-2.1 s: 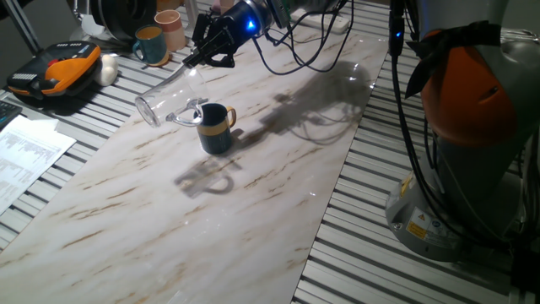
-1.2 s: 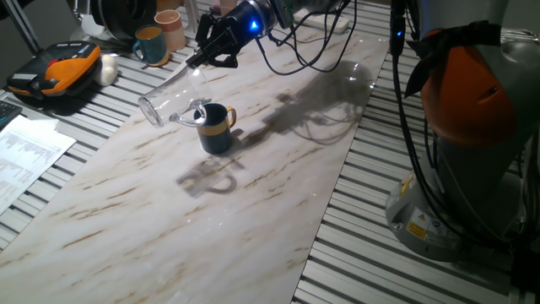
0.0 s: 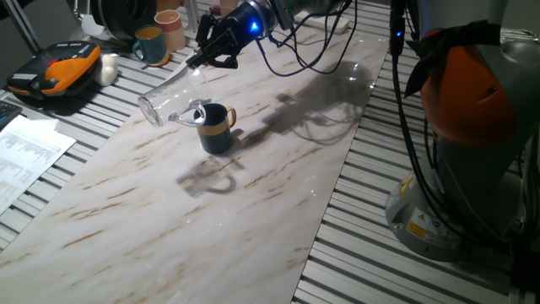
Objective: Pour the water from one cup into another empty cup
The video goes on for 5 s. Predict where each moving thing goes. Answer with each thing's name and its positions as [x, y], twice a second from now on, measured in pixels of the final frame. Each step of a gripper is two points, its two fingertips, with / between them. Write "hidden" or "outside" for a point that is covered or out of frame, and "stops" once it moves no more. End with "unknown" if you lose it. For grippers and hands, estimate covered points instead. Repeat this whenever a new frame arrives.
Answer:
clear glass mug: [174, 97] [167, 97] [148, 95] [139, 101] [136, 111] [137, 117] [140, 121] [142, 126] [146, 128] [152, 129] [156, 126]
gripper: [190, 66]/[190, 67] [183, 64]/[184, 65] [161, 58]/[162, 60] [144, 62]/[146, 64] [133, 72]/[135, 73] [123, 82]/[125, 82] [117, 90]/[119, 90] [120, 97]/[121, 97] [124, 107]/[126, 106] [126, 113]/[128, 111] [130, 111]/[132, 110]

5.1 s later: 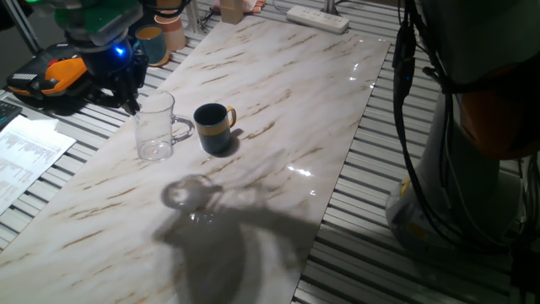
clear glass mug: [157, 126] [159, 125] [162, 128] [165, 131] [167, 135] [171, 141] [174, 147] [175, 150] [175, 154] [176, 158] [176, 161]
gripper: [131, 111]/[133, 110] [134, 112]/[135, 110] [140, 120]/[141, 118] [142, 123]/[143, 122] [144, 129]/[145, 128] [149, 136]/[150, 134] [151, 143]/[152, 142] [152, 146]/[153, 145] [152, 150]/[153, 148] [153, 153]/[154, 152] [154, 157]/[155, 155]

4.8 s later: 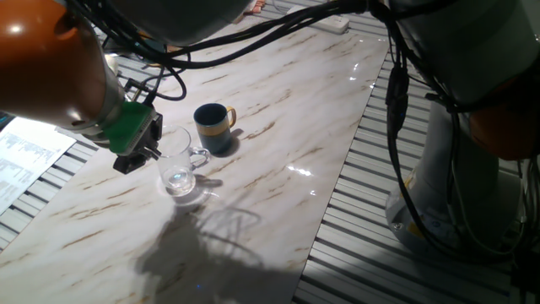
gripper: [153, 155]/[155, 154] [155, 159]/[156, 158] [156, 161]/[157, 160] [156, 162]/[157, 160] [156, 163]/[157, 162] [156, 164]/[157, 162] [155, 165]/[158, 161] [148, 162]/[156, 150] [141, 146]/[141, 144] [140, 143]/[140, 143] [141, 139]/[141, 139]

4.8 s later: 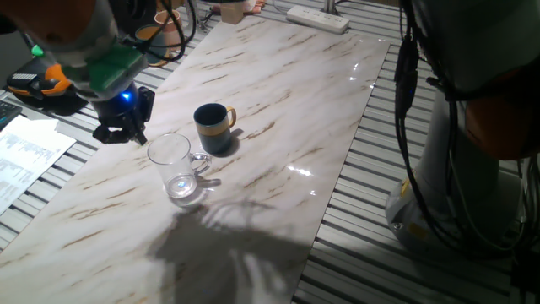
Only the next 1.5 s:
gripper: [140, 141]/[140, 141] [141, 137]/[141, 137] [144, 135]/[144, 135] [144, 131]/[144, 131]

